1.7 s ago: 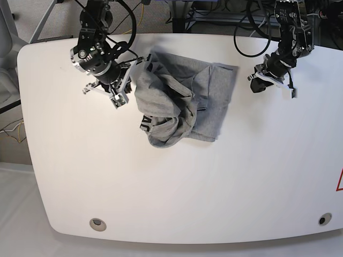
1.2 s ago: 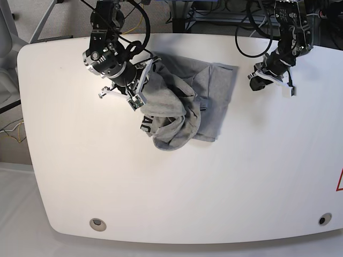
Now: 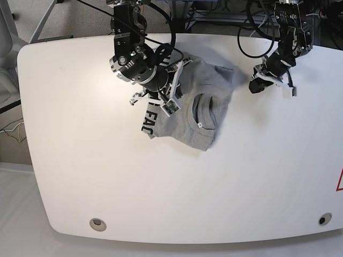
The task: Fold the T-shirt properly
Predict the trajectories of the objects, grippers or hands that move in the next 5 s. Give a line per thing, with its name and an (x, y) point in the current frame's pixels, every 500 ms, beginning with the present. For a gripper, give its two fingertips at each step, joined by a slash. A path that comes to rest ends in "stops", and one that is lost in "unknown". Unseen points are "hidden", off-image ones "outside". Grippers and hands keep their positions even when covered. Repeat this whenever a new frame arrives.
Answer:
grey T-shirt with black lettering: (189, 98) (189, 97) (189, 97) (189, 97) (189, 97) (188, 97) (188, 97) (188, 97) (187, 97) (180, 99) (169, 102)
robot's left gripper: (258, 90)/(257, 90) (257, 92)/(256, 92) (256, 92)/(256, 92) (253, 102)/(252, 102) (239, 102)/(238, 102) (208, 105)/(208, 105) (206, 105)/(205, 105) (204, 93)/(203, 93) (209, 94)/(208, 94) (212, 97)/(211, 98) (213, 97)/(212, 97)
robot's right gripper: (180, 95)/(179, 96) (183, 87)/(182, 88) (179, 113)/(179, 113) (182, 115)/(181, 115) (182, 123)/(182, 123) (193, 127)/(193, 127) (203, 130)/(202, 130) (203, 131)/(202, 131) (205, 120)/(205, 121) (199, 121)/(198, 121) (168, 134)/(168, 134)

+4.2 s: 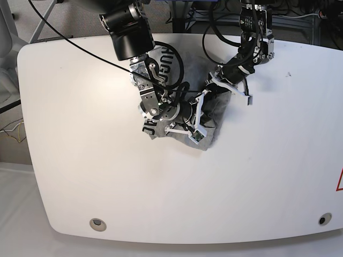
grey T-shirt with black lettering: (186, 97) (176, 100) (165, 103) (158, 104) (152, 104) (150, 104) (150, 104) (150, 104) (150, 104) (149, 104) (144, 106)
robot's left gripper: (210, 96)/(210, 97) (212, 97)/(211, 97) (216, 98)/(215, 99) (227, 102)/(226, 103) (220, 111)/(219, 111) (217, 117)/(217, 117) (188, 126)/(187, 126) (158, 125)/(157, 125) (157, 113)/(156, 113) (160, 112)/(160, 112) (164, 111)/(163, 111)
robot's right gripper: (204, 120)/(204, 121) (189, 125)/(189, 126) (161, 133)/(160, 133) (152, 131)/(152, 131) (145, 137)/(145, 137) (148, 150)/(147, 150) (135, 154)/(135, 155) (130, 153)/(129, 153) (130, 152)/(129, 153) (136, 140)/(135, 140) (134, 139)/(133, 139)

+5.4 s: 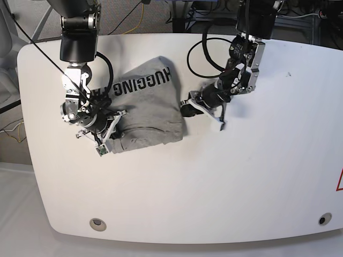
grey T-shirt with black lettering: (137, 107) (136, 107) (135, 106) (134, 106) (133, 105) (132, 105) (132, 105) (132, 104) (133, 105) (135, 106) (148, 108)
robot's left gripper: (186, 114)/(186, 114) (200, 125)/(199, 125) (175, 124)/(175, 125) (156, 127)/(155, 128) (148, 113)/(147, 113) (150, 111)/(149, 111) (142, 104)/(141, 104) (143, 100)/(143, 99) (147, 100)/(146, 100) (151, 102)/(150, 102) (162, 105)/(161, 104)
robot's right gripper: (118, 134)/(117, 135) (114, 131)/(114, 131) (114, 131)/(114, 131) (110, 131)/(109, 131) (110, 130)/(109, 131) (107, 130)/(107, 130) (106, 133)/(105, 133) (114, 141)/(114, 141) (115, 134)/(115, 134) (116, 132)/(115, 132) (131, 136)/(131, 137)

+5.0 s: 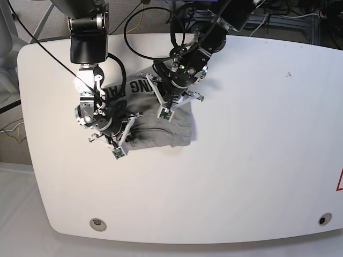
grey T-shirt with black lettering: (148, 108) (160, 111) (166, 114) (164, 116) (163, 118) (163, 119) (163, 119) (163, 119) (164, 120) (166, 121) (169, 124)
robot's left gripper: (162, 105)/(161, 104) (177, 110)/(176, 110) (193, 115)/(192, 115) (193, 120)/(192, 120) (187, 123)/(186, 122) (169, 114)/(168, 114) (158, 105)/(157, 105) (159, 103)/(158, 102) (163, 97)/(162, 97) (172, 92)/(172, 92) (185, 95)/(184, 94)
robot's right gripper: (131, 136)/(131, 137) (142, 142)/(141, 142) (148, 147)/(148, 147) (148, 150)/(147, 150) (144, 155)/(143, 156) (127, 161)/(127, 161) (121, 136)/(120, 137) (121, 131)/(121, 131) (123, 125)/(123, 125) (124, 126)/(123, 126) (128, 126)/(127, 126)

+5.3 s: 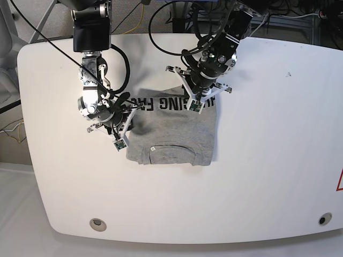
grey T-shirt with black lettering: (173, 127) (175, 129) (178, 131) (183, 132) (187, 135) stops
robot's left gripper: (189, 100)/(189, 99) (196, 105)/(195, 104) (200, 107)/(199, 107) (200, 107)/(199, 107) (208, 116)/(207, 115) (212, 114)/(211, 114) (214, 115)/(213, 115) (217, 119)/(216, 119) (212, 121)/(211, 121) (205, 109)/(204, 109) (210, 98)/(210, 98)
robot's right gripper: (130, 129)/(129, 130) (133, 138)/(132, 139) (139, 143)/(138, 143) (145, 143)/(144, 143) (150, 146)/(150, 146) (151, 147)/(150, 147) (154, 147)/(154, 147) (154, 147)/(153, 147) (128, 154)/(128, 155) (95, 140)/(94, 140) (72, 113)/(72, 113)

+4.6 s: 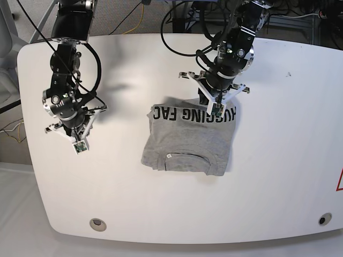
robot's left gripper: (205, 106)/(204, 106) (213, 96)/(213, 96) (218, 86)/(218, 86) (236, 75)/(236, 75) (253, 58)/(252, 58) (260, 28)/(259, 28) (259, 12)/(259, 12) (255, 3)/(254, 3) (252, 8)/(251, 8) (246, 19)/(246, 18) (237, 24)/(237, 24)
robot's right gripper: (88, 135)/(88, 135) (67, 107)/(66, 108) (53, 88)/(53, 88) (47, 71)/(47, 71) (51, 50)/(50, 50) (52, 30)/(51, 31) (61, 7)/(60, 7) outside outside (120, 4)/(119, 4) (124, 11)/(124, 11)

